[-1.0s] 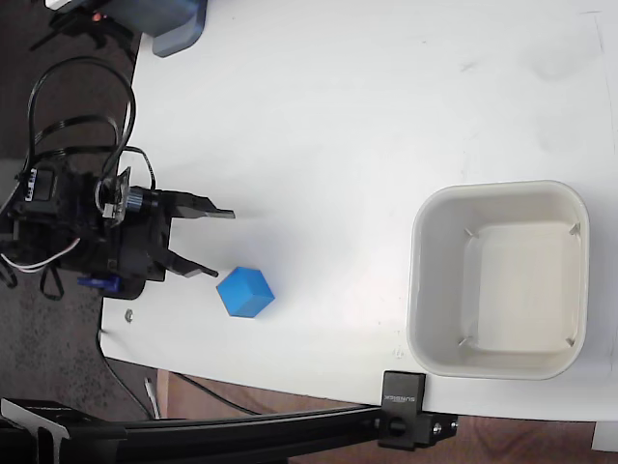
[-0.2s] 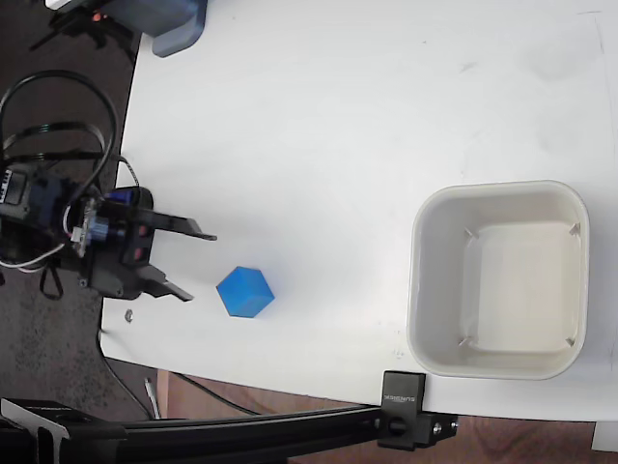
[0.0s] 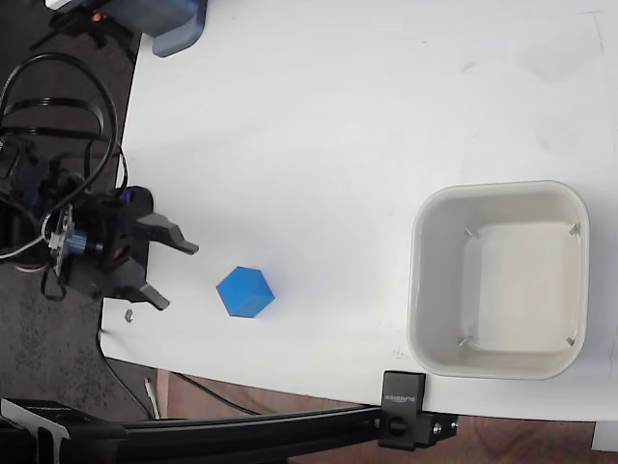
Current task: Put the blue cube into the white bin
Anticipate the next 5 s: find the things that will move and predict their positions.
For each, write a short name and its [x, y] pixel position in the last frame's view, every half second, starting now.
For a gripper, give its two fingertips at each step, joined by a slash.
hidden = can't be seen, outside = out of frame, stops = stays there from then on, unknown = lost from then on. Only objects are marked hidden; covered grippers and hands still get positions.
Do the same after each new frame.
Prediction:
blue cube: [245, 292] [245, 292] [245, 292] [245, 292] [245, 292] [245, 291] [239, 283] [243, 267] [298, 234] [409, 256] [478, 275]
black robot gripper: [197, 249]/[166, 306] [217, 276]/[180, 305] [239, 264]/[198, 292] [246, 273]/[203, 301] [251, 278]/[208, 305] [257, 280]/[214, 306] [253, 271]/[215, 294] [258, 251]/[225, 279] [312, 204]/[287, 262] [419, 222]/[406, 289] [457, 235]/[446, 305]

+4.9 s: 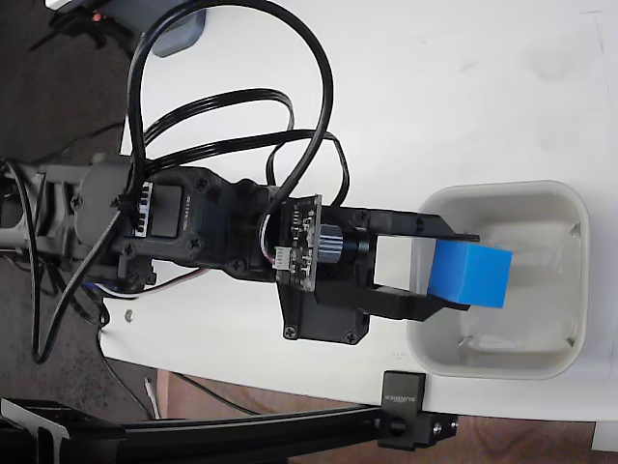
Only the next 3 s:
blue cube: [469, 274] [514, 281] [541, 285] stops
black robot gripper: [479, 238]/[469, 307] [369, 225]/[350, 297] [271, 212]/[251, 279] [237, 207]/[221, 268] stops

